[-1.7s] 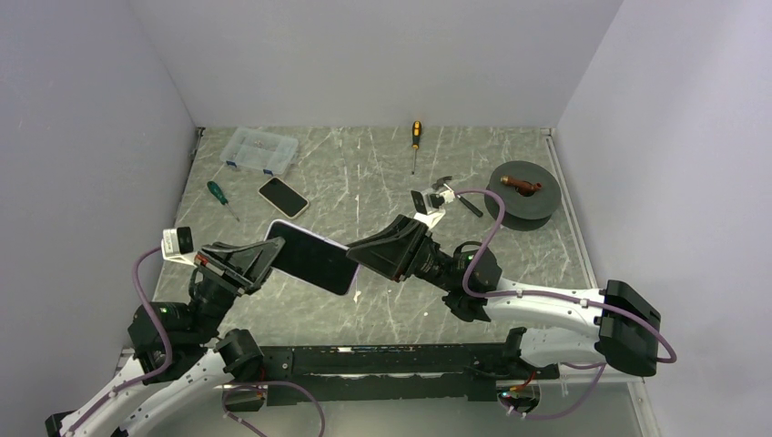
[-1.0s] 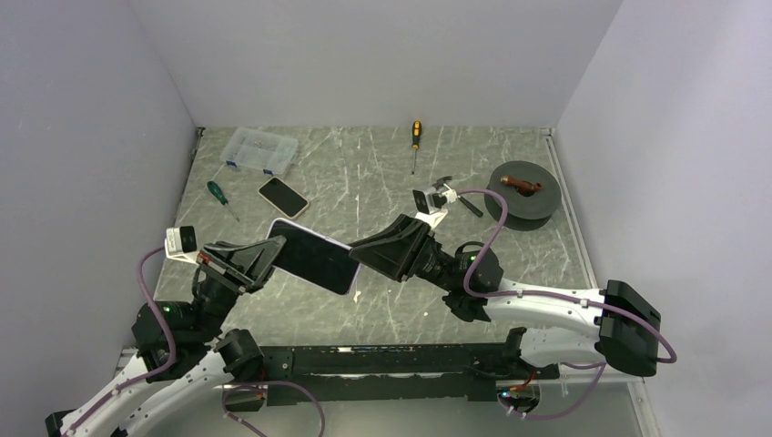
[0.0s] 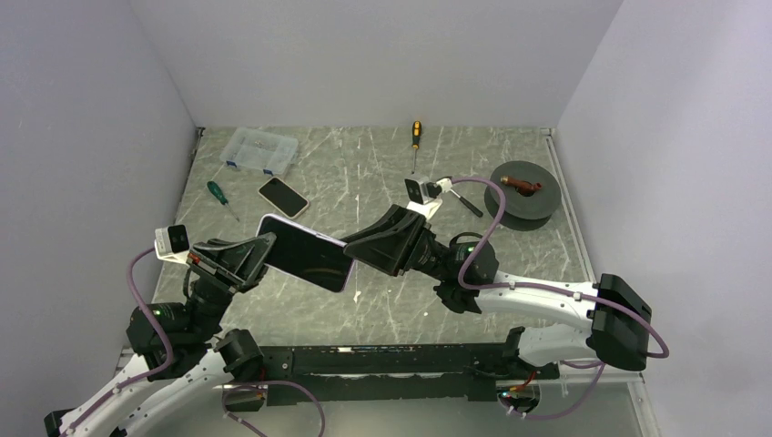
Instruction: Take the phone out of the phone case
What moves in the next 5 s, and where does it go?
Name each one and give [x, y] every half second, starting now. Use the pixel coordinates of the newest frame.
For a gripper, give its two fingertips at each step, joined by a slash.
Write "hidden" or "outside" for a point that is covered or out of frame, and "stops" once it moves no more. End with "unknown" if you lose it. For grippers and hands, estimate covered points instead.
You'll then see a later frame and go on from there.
black-screened purple phone: [305, 254] [309, 258] [311, 261] [311, 261] [310, 262] [309, 263] [309, 267] [319, 259] [315, 250] [317, 243] [318, 240]
lavender phone case: [305, 254] [310, 258] [311, 261] [311, 261] [310, 262] [309, 263] [309, 267] [319, 259] [315, 250] [317, 243] [318, 240]
robot's left gripper: [279, 230]/[277, 230] [286, 233]/[283, 233] [286, 233]/[284, 234] [287, 232]/[284, 233] [288, 233]/[285, 234] [284, 233]/[281, 233] [285, 233]/[282, 233] [292, 230]/[290, 230] [289, 225]/[289, 225] [291, 222]/[291, 221] [287, 216]/[286, 216]
robot's right gripper: [344, 250]/[338, 246] [352, 262]/[341, 254] [353, 263]/[345, 256] [354, 263]/[346, 256] [355, 265]/[347, 260] [353, 265]/[347, 261] [357, 276]/[350, 271] [396, 296]/[386, 284] [377, 273]/[377, 260] [359, 287]/[366, 278] [357, 279]/[367, 273]

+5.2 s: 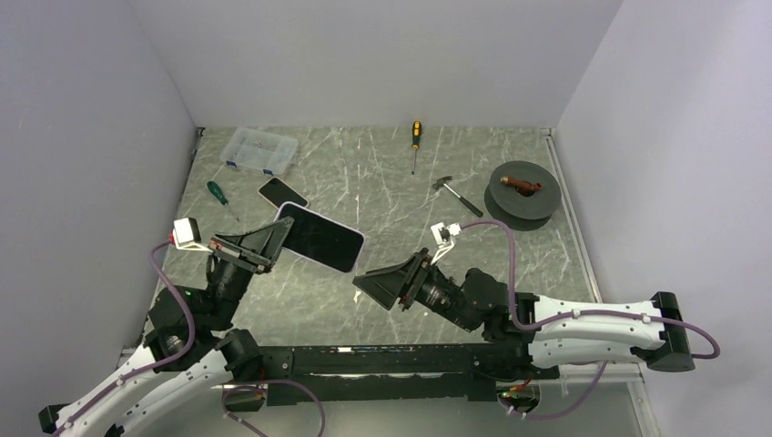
robot's right gripper: [355, 278]/[366, 272] [354, 275]/[364, 267] [347, 279]/[358, 271] [353, 280]/[360, 275] [353, 279]/[360, 274] [353, 277]/[360, 273] [352, 272]/[359, 269] [354, 261]/[362, 261] [360, 261]/[372, 260] [343, 294]/[355, 285] [343, 279]/[353, 273]

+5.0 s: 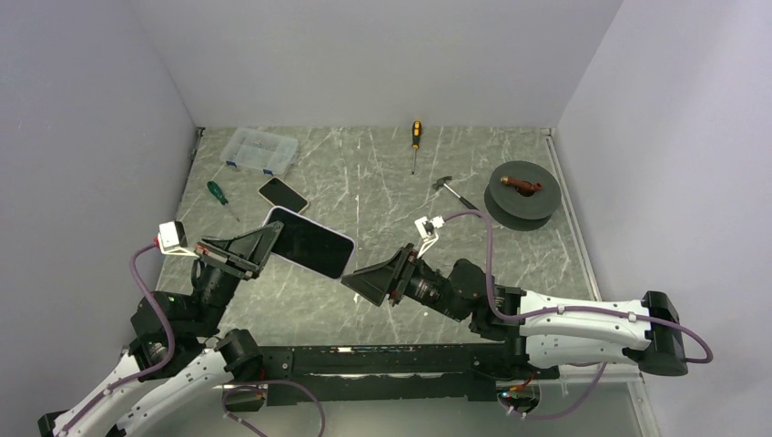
black-screened purple phone: [309, 243] [309, 243] [310, 238] [311, 233] [315, 234] [326, 235] [340, 237] [350, 235] [354, 232] [356, 239] [355, 244]
lavender phone case: [309, 243] [309, 243] [310, 238] [311, 233] [315, 234] [326, 235] [340, 237] [350, 235] [354, 232] [356, 239] [355, 244]
robot's left gripper: [281, 221]/[281, 220] [281, 221]/[281, 220] [284, 218]/[284, 218] [286, 214]/[286, 213] [291, 214]/[291, 214] [300, 217]/[300, 216] [318, 216]/[316, 215] [326, 221]/[325, 220] [333, 220]/[332, 219] [333, 226]/[332, 225] [332, 229]/[331, 229]
robot's right gripper: [343, 278]/[353, 272] [345, 272]/[355, 269] [344, 268]/[355, 268] [347, 262]/[357, 264] [347, 259]/[358, 261] [354, 259]/[362, 256] [362, 262]/[362, 256] [373, 255]/[378, 251] [375, 249]/[373, 248] stops

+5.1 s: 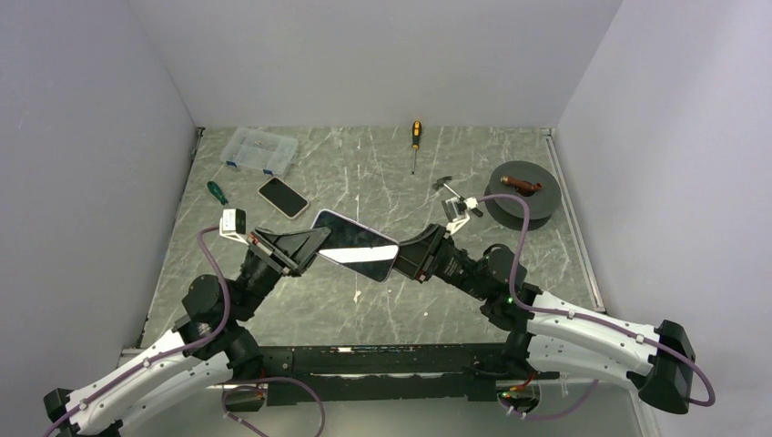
black-screened purple phone: [355, 245] [354, 245] [353, 246] [351, 250] [351, 253] [361, 254] [367, 257] hidden [381, 264] [385, 263] [390, 259]
lavender phone case: [355, 245] [354, 245] [353, 246] [351, 250] [351, 253] [361, 254] [367, 257] hidden [381, 264] [385, 263] [390, 259]
robot's left gripper: [331, 228]/[330, 228] [333, 227]/[333, 227] [330, 226]/[329, 225] [320, 234]/[319, 231] [296, 237]/[301, 229] [241, 233]/[266, 220] [318, 246]/[358, 264] [361, 250]/[395, 280] [372, 263]/[399, 292] [370, 264]/[390, 283] [382, 263]/[392, 272]
robot's right gripper: [373, 252]/[373, 250] [372, 258]/[371, 258] [364, 261]/[364, 261] [363, 265]/[364, 265] [364, 267]/[364, 267] [375, 269]/[375, 269] [386, 270]/[387, 270] [385, 272]/[386, 272] [386, 273]/[388, 273] [387, 271]/[388, 271] [389, 264]/[390, 265]

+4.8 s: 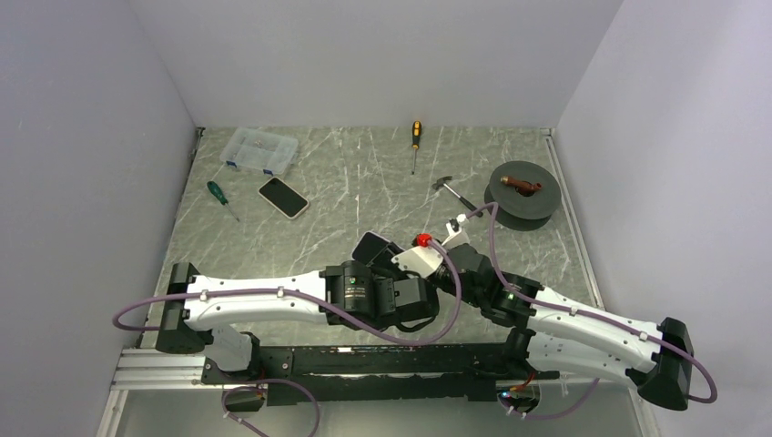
black-screened purple phone: [388, 260] [393, 258] [398, 257] [401, 256] [398, 258] [395, 258] [386, 267] [358, 267] [345, 265] [353, 274] [359, 278]
lavender phone case: [388, 260] [393, 258] [398, 257] [401, 256] [398, 258] [395, 258] [395, 253] [421, 251] [452, 248] [461, 246] [461, 246]
robot's left gripper: [377, 264]/[391, 276] [388, 261]/[394, 266] [390, 260]/[390, 260] [390, 259]/[390, 260] [387, 262]/[388, 262] [386, 263]/[387, 263] [386, 264]/[386, 264] [376, 269]/[377, 269] [331, 275]/[332, 275] [350, 283]/[350, 283] [354, 288]/[354, 288]
robot's right gripper: [387, 268]/[389, 269] [392, 259]/[394, 260] [395, 262]/[396, 263] [394, 263]/[395, 264] [393, 266]/[394, 267] [392, 265]/[393, 266] [398, 268]/[399, 268] [426, 267]/[427, 268] [445, 259]/[447, 260] [459, 253]/[460, 254] [459, 249]/[468, 269]

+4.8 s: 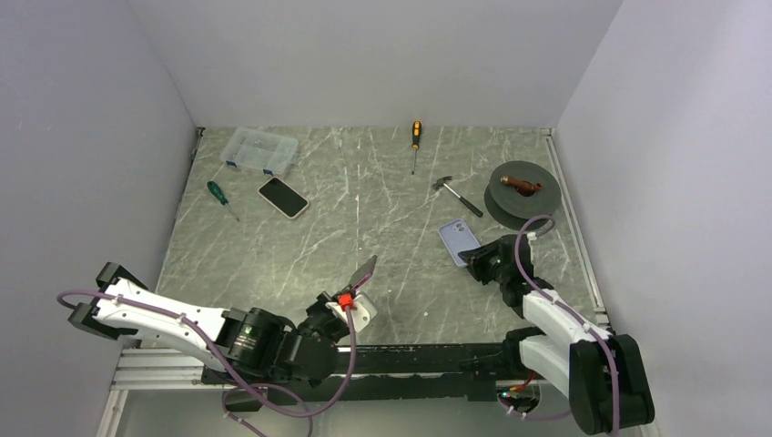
black-screened purple phone: [359, 278] [360, 280] [377, 284] [389, 260] [390, 258] [395, 255] [410, 249] [414, 253] [408, 258] [408, 262] [383, 236]
robot's left gripper: [353, 288]/[353, 288] [353, 290]/[353, 290] [367, 298]/[367, 298] [382, 282]/[382, 282] [382, 279]/[382, 279] [385, 281]/[385, 282] [371, 244]/[398, 282] [387, 263]/[397, 294] [400, 276]/[400, 297] [404, 281]/[404, 285] [387, 269]/[387, 269]
robot's right gripper: [461, 253]/[464, 259] [465, 256]/[480, 280] [443, 241]/[453, 261] [397, 262]/[406, 279] [394, 255]/[399, 264] [394, 256]/[394, 256] [420, 247]/[420, 247] [415, 257]/[415, 256] [412, 259]/[412, 259] [411, 261]/[411, 261] [416, 261]/[429, 248]

